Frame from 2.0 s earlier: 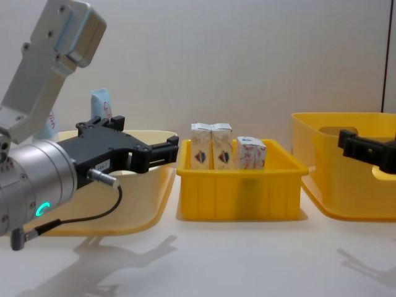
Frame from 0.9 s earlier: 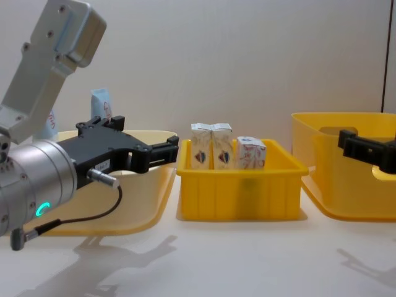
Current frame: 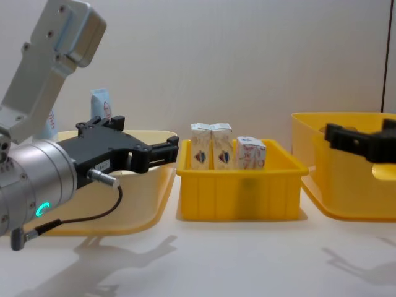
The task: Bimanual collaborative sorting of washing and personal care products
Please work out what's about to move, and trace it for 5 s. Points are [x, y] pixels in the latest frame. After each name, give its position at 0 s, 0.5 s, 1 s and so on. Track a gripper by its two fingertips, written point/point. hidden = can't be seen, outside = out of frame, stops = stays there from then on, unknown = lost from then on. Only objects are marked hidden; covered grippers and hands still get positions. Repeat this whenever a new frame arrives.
pink and white soap box: [251, 172] [251, 172] [251, 172] [251, 172] [251, 172] [251, 172] [251, 172] [250, 171] [253, 163] [273, 122] [292, 80]
right gripper: [329, 132]/[386, 127] [280, 101]/[318, 97] [266, 111]/[304, 108] [251, 121]/[289, 119] [236, 132]/[275, 130] [228, 141]/[269, 139] [222, 143]/[264, 142] [228, 144]/[256, 143] [237, 136]/[253, 135] [260, 94]/[275, 93] [282, 52]/[297, 51]

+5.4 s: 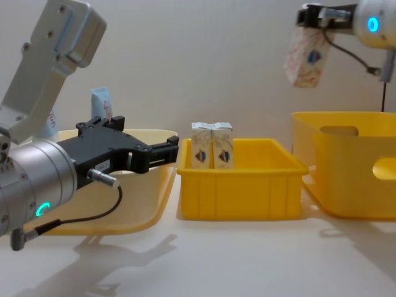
pink and white soap box: [308, 48] [339, 62] [359, 104] [369, 169] [376, 183] stops
left gripper: [174, 149]/[120, 124] [174, 149]/[120, 124] [174, 149]/[120, 124] [174, 149]/[120, 124] [174, 146]/[120, 120] [176, 128]/[122, 100] [162, 108]/[110, 80] [138, 94]/[85, 68] [123, 100]/[72, 78] [117, 119]/[68, 100] [121, 134]/[75, 115]
right gripper: [300, 19]/[315, 17] [329, 35]/[345, 33] [337, 51]/[362, 50] [316, 62]/[353, 63] [309, 65]/[345, 65] stops

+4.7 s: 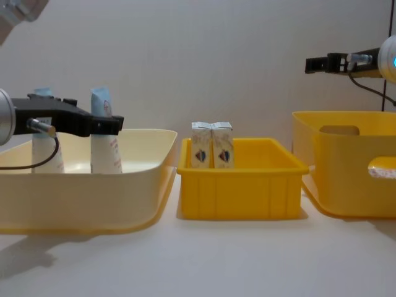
blue and white cleanser tube: [106, 145] [106, 145] [106, 145] [106, 145] [106, 145] [110, 144] [110, 143] [111, 143] [111, 143] [111, 143] [113, 115]
left gripper: [119, 125]/[72, 106] [121, 140]/[77, 121] [129, 138]/[87, 120] [130, 136]/[89, 119] [131, 134]/[91, 118] [125, 131]/[105, 123] [121, 129]/[110, 124] [120, 129]/[111, 125] [120, 129]/[111, 125] [120, 129]/[111, 125] [122, 101]/[113, 97]

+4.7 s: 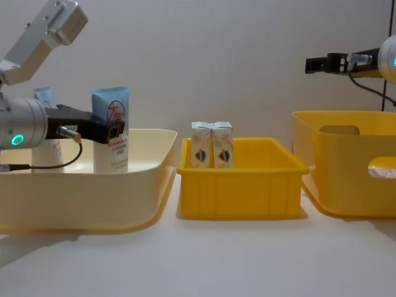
blue and white cleanser tube: [111, 143] [114, 96] [117, 52] [115, 27] [118, 23] [130, 19] [143, 19] [146, 23] [147, 27] [145, 32] [142, 39]
left gripper: [120, 129]/[111, 125] [124, 82]/[115, 79] [126, 36]/[117, 34] [125, 7]/[116, 6] [127, 2]/[118, 2] [136, 0]/[128, 0] [147, 0]/[139, 0] [152, 0]/[143, 0] [153, 1]/[145, 1] [152, 5]/[143, 5] [148, 11]/[140, 11]
right gripper: [308, 66]/[344, 66] [308, 66]/[344, 66] [299, 66]/[334, 66] [270, 69]/[301, 67] [236, 76]/[264, 71] [208, 83]/[238, 78] [173, 94]/[205, 86] [157, 98]/[190, 88] [149, 97]/[181, 86] [141, 91]/[172, 82] [132, 82]/[163, 74]

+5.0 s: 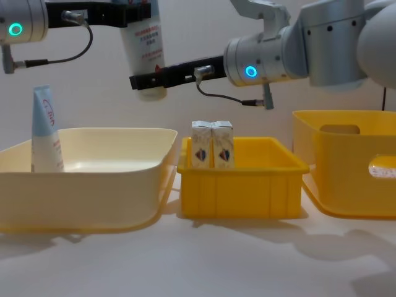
blue and white cleanser tube: [142, 39] [140, 43] [140, 43] [139, 44] [139, 44] [139, 43] [183, 30] [245, 31] [306, 32] [359, 48] [380, 128]
left gripper: [148, 11]/[140, 11] [147, 14]/[139, 14] [147, 14]/[139, 14] [147, 15]/[139, 15] [147, 15]/[139, 15] [157, 16]/[130, 12] [160, 17]/[121, 9] stops
right gripper: [132, 82]/[163, 74] [121, 79]/[151, 71] [121, 77]/[132, 74] [121, 77]/[131, 74] [120, 77]/[131, 74] [121, 77]/[131, 74] [165, 64]/[175, 62] [226, 64]/[238, 62] [288, 64]/[301, 61] [344, 66]/[357, 64] [372, 80]/[390, 77]

